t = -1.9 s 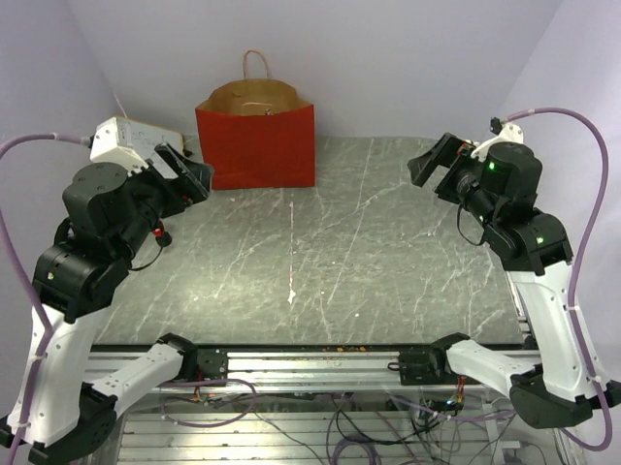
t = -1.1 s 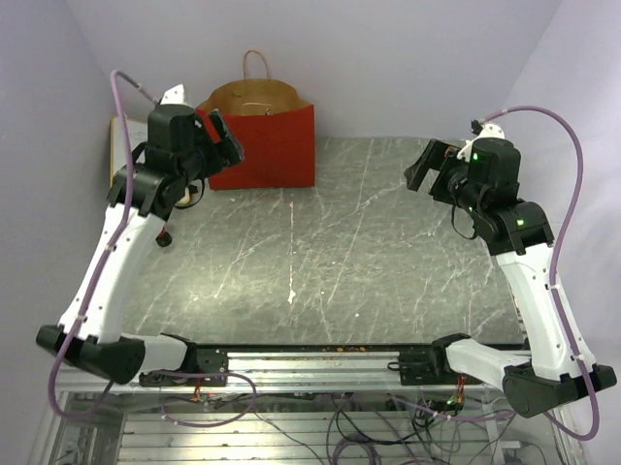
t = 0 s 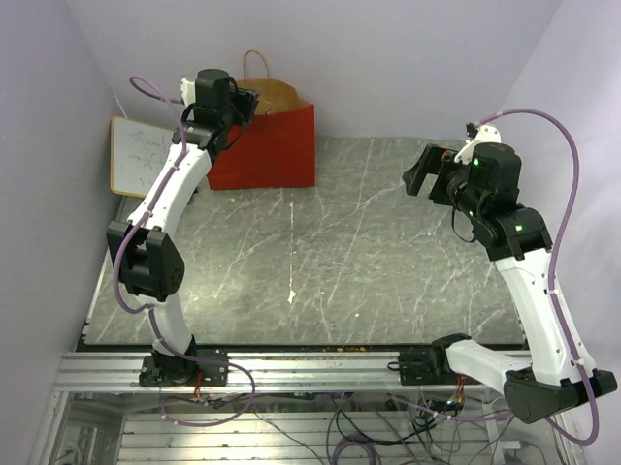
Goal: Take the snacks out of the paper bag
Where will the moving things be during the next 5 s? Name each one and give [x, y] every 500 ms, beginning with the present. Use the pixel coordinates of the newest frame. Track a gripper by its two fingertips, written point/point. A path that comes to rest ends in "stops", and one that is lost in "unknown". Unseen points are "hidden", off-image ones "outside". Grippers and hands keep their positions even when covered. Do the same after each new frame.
red paper bag: [258, 138] [258, 146] [256, 165] [245, 206] [244, 207] [247, 209] [257, 215] [264, 221] [266, 227] stops
large red snack pouch: hidden hidden [245, 161] [238, 207] [238, 207] [243, 205] [260, 205] [281, 210] [286, 218] stops
small silver snack packet: hidden hidden [259, 187] [250, 235] [250, 234] [252, 233] [257, 237] [252, 238] stops
purple candy packet: hidden hidden [260, 174] [251, 223] [250, 224] [253, 223] [263, 225] [274, 231] [275, 237] stops
robot's left gripper: [259, 101]/[260, 93] [257, 128]/[257, 128] [245, 191]/[245, 191] [212, 250]/[212, 250] [209, 256]/[209, 256] [209, 246]/[209, 246] [201, 206]/[201, 206] [211, 168]/[211, 168] [203, 182]/[225, 166] [183, 190]/[212, 172] [213, 186]/[221, 181]
robot's right gripper: [406, 174]/[443, 181] [396, 178]/[432, 184] [370, 186]/[399, 187] [298, 190]/[323, 183] [253, 139]/[280, 133] [250, 135]/[258, 132] [276, 146]/[277, 146] [305, 197]/[305, 197] [314, 215]/[315, 215] [321, 201]/[323, 201] [312, 199]/[344, 196]

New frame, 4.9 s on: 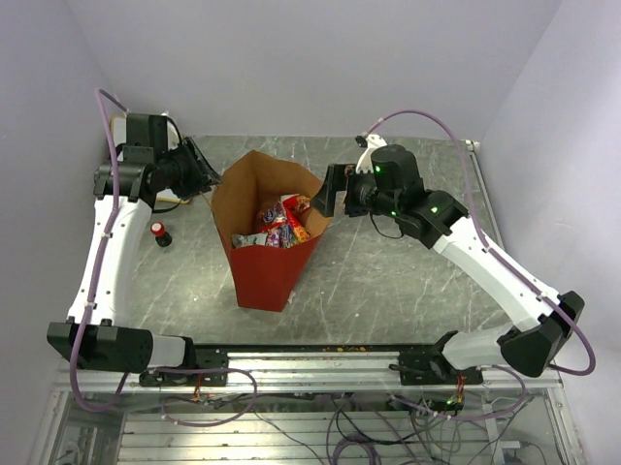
red paper bag: [267, 227] [281, 228] [262, 220] [258, 221] [257, 224] [254, 227] [251, 230] [248, 233] [248, 232] [249, 227] [249, 223]
large red snack pouch: [286, 217] [297, 221] [277, 219] [272, 219] [272, 220] [271, 222] [270, 223] [269, 225] [260, 213] [307, 226] [353, 240]
small silver snack packet: [249, 240] [266, 236] [237, 221] [235, 221] [239, 224] [238, 225] [237, 227] [237, 229] hidden hidden [252, 230]
purple candy packet: [276, 237] [286, 235] [258, 231] [255, 232] [257, 234] hidden hidden hidden hidden hidden [256, 248]
robot's left gripper: [210, 187]/[222, 179] [224, 164]/[224, 164] [239, 142]/[239, 142] [245, 160]/[245, 160] [241, 171]/[241, 171] [242, 171]/[242, 171] [240, 180]/[240, 180] [239, 186]/[239, 186] stops
robot's right gripper: [312, 202]/[342, 199] [320, 192]/[331, 192] [315, 197]/[317, 197] [294, 223]/[303, 221] [275, 237]/[288, 236] [269, 229]/[284, 231] [265, 219]/[266, 219] [256, 200]/[257, 200] [258, 184]/[259, 184] [306, 148]/[307, 148] [388, 196]/[389, 196]

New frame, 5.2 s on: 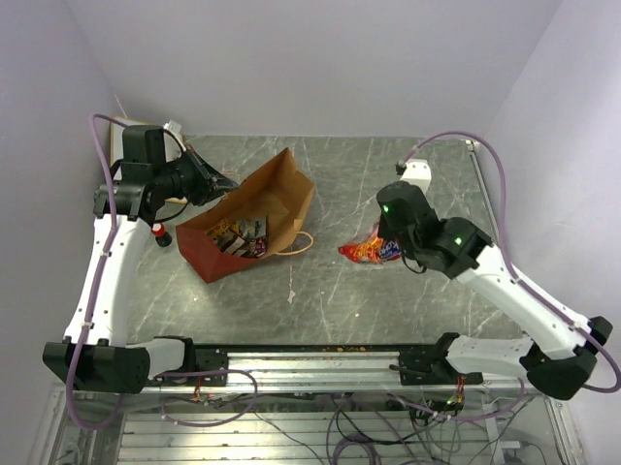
red paper bag: [249, 221] [249, 221] [249, 221] [250, 221] [251, 222] [252, 223] [257, 230] [264, 240] stops
large red snack pouch: [376, 246] [387, 191] [399, 194] [402, 210] stops
small silver snack packet: [252, 230] [252, 230] [252, 230] [253, 230] [254, 230] [254, 230] [256, 233] [258, 237] stops
brown candy packet: [232, 241] [232, 241] [232, 241] [232, 242] [232, 243] [233, 244] [235, 250] [239, 258] stops
purple candy packet: [256, 248] [256, 248] [256, 248] [257, 248] [258, 249] [259, 249] [261, 252] [263, 256] stops
robot's left gripper: [236, 185]/[236, 185] [240, 184]/[240, 184] [242, 184]/[242, 184] [243, 190]/[243, 190] [246, 191]/[246, 191] [248, 191]/[248, 191] [262, 206]/[262, 206] [267, 217]/[267, 217] [262, 230]/[262, 230] [262, 220]/[262, 220] [264, 217]/[264, 217]
robot's right gripper: [385, 216]/[386, 216] [395, 165]/[396, 165] [414, 191]/[415, 192] [419, 231]/[422, 234] [412, 236]/[426, 245] [360, 222]/[379, 228] [321, 227]/[336, 234] [313, 259]/[329, 262] [325, 255]/[343, 250] [294, 254]/[311, 245] [280, 261]/[296, 250]

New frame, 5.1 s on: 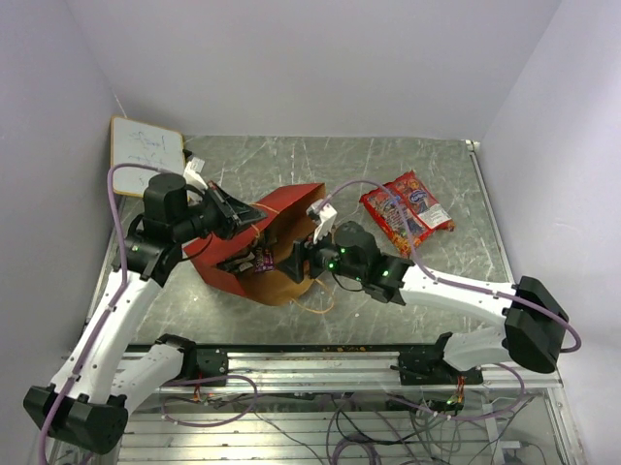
small silver snack packet: [262, 240] [267, 242] [266, 246] hidden hidden hidden hidden [278, 237] [316, 186] hidden hidden
robot's left gripper: [265, 214]/[265, 214] [260, 214]/[260, 214] [262, 220]/[262, 220] [262, 220]/[262, 220] [263, 216]/[263, 216] [258, 215]/[258, 215] [250, 214]/[250, 214] [251, 208]/[251, 208] stops
robot's right gripper: [276, 264]/[292, 253] [276, 262]/[287, 253] [268, 270]/[279, 253] [271, 273]/[267, 250] [274, 252]/[267, 233] [267, 241]/[265, 235] [271, 229]/[270, 227] [280, 245]/[280, 243] [320, 193]/[321, 191] [401, 167]/[403, 167] [424, 238]/[426, 239]

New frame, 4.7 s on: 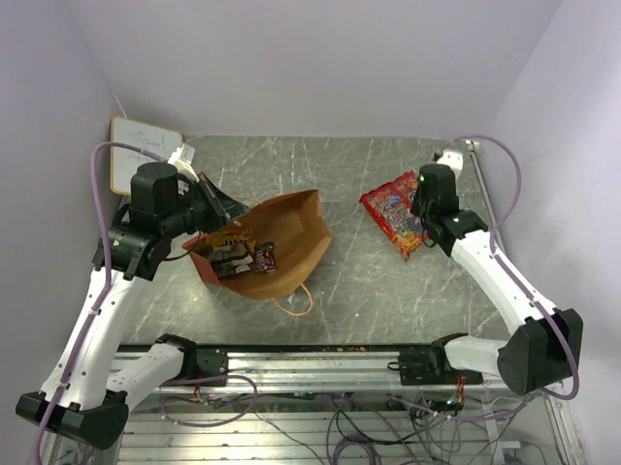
red paper bag: [261, 246] [260, 242] [259, 241] [260, 244] [262, 252] [261, 252] [261, 254] stops
purple candy packet: [265, 257] [264, 255] [263, 255] [264, 256] [265, 259] [265, 259] hidden hidden hidden [266, 269] [266, 269]
robot's left gripper: [248, 209]/[248, 209] [251, 205]/[251, 205] [257, 206]/[257, 206] [259, 196]/[259, 196] [259, 194]/[259, 194] [259, 193]/[259, 193] [261, 193]/[261, 193] [264, 189]/[264, 189] [265, 189]/[265, 189] [265, 192]/[265, 192] [260, 196]/[260, 196]
robot's right gripper: [421, 199]/[423, 199] [423, 239]/[424, 240] [438, 247]/[439, 247] [426, 253]/[435, 259] [385, 209]/[407, 211] [317, 249]/[330, 228] [269, 290]/[266, 264] [249, 277]/[243, 255] [248, 279]/[241, 262] [242, 268]/[237, 250] [246, 260]/[245, 255]

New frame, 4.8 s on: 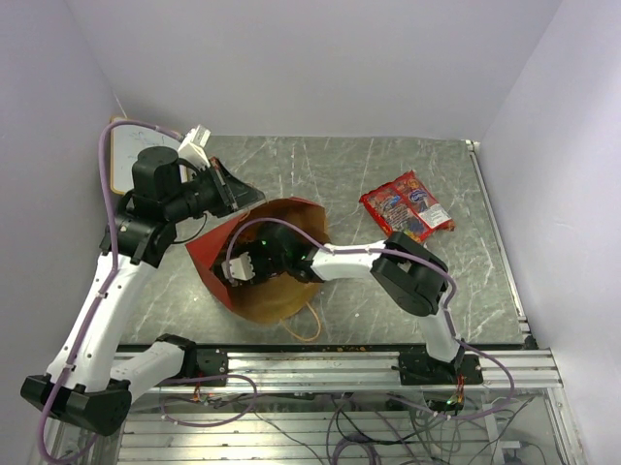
brown candy packet: hidden [234, 258] [255, 245] [310, 214] [366, 183] [421, 167] [435, 205] [447, 239] [450, 248] hidden hidden
yellow candy packet: hidden [252, 243] [256, 257] [260, 257] [265, 256] stops
robot's right gripper: [245, 264]/[241, 251] [251, 253]/[251, 249] [276, 244]/[276, 240] [283, 251]/[283, 248] [325, 207]/[328, 205] [420, 189]/[422, 189] [455, 236]/[457, 238] [441, 246]/[452, 255] [409, 217]/[431, 222] [317, 193]/[337, 182] [276, 216]/[290, 190]

